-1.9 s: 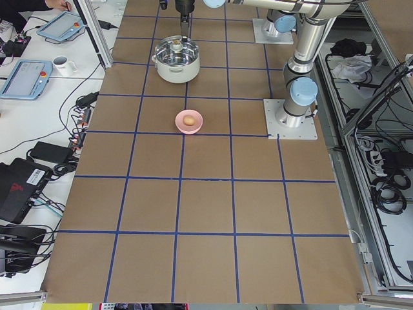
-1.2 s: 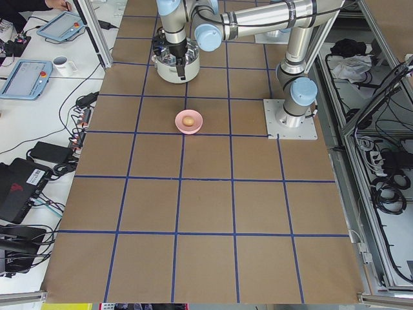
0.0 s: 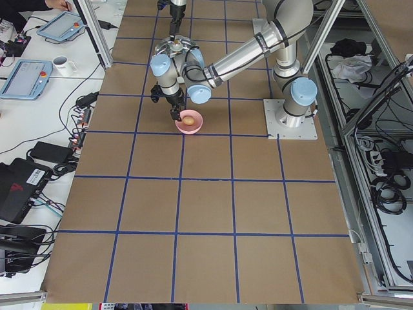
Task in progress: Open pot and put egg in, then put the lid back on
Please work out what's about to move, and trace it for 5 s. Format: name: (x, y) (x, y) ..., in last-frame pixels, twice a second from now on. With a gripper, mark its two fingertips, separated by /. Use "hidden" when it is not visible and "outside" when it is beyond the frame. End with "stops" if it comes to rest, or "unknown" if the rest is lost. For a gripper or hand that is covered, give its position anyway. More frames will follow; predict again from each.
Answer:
glass pot lid: (177, 50) (177, 50) (177, 50) (176, 50) (176, 49) (176, 48) (176, 34) (177, 19) (177, 5) (178, 2) (179, 1)
robot's left gripper: (181, 121)/(183, 106) (184, 125)/(187, 111) (189, 126)/(192, 112) (190, 127)/(193, 113) (190, 128)/(193, 114) (190, 129)/(193, 115) (189, 130)/(192, 116) (189, 130)/(192, 117) stops
robot's right gripper: (173, 41)/(177, 33) (173, 46)/(177, 38) (174, 48)/(177, 42) (174, 48)/(176, 43) (174, 48)/(176, 43) (173, 45)/(175, 40) (172, 27)/(174, 22) (173, 6)/(175, 2) outside outside outside

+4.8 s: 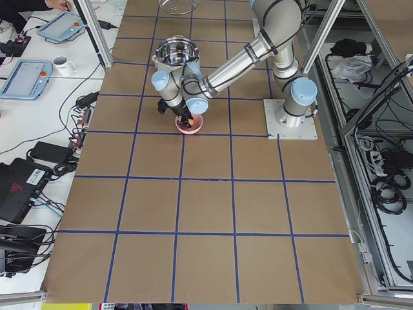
brown egg: (189, 121) (189, 118) (187, 104) (183, 80) (180, 56) stops
robot's left gripper: (190, 127)/(192, 120) (189, 126)/(191, 119) (189, 110)/(190, 103) (178, 74)/(180, 67) (176, 57)/(178, 50) (177, 56)/(178, 50) (180, 57)/(181, 51) (180, 60)/(181, 54) (180, 61)/(181, 55) (184, 54)/(186, 42) (198, 41)/(200, 29)

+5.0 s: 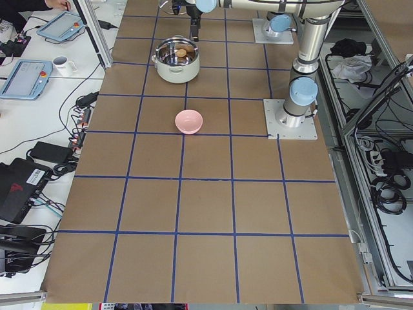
glass pot lid: (177, 2) (175, 18) (175, 33) (176, 43) (176, 46) (177, 49) stops
robot's left gripper: (198, 41)/(200, 29) (205, 42)/(206, 30) (198, 51)/(199, 38) stops
robot's right gripper: outside (174, 9)/(176, 5) (172, 28)/(175, 24) (173, 40)/(176, 36) (174, 43)/(177, 39) (174, 44)/(177, 40) stops

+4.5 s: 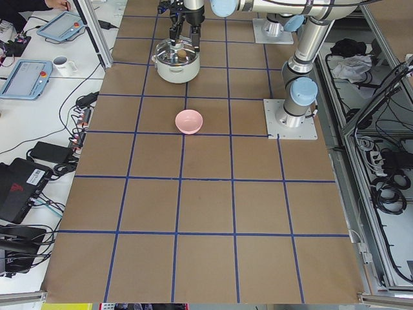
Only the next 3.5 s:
robot's right gripper: (174, 46)/(177, 43) (174, 46)/(178, 42) (172, 43)/(178, 36) (177, 20)/(180, 13) outside outside stops

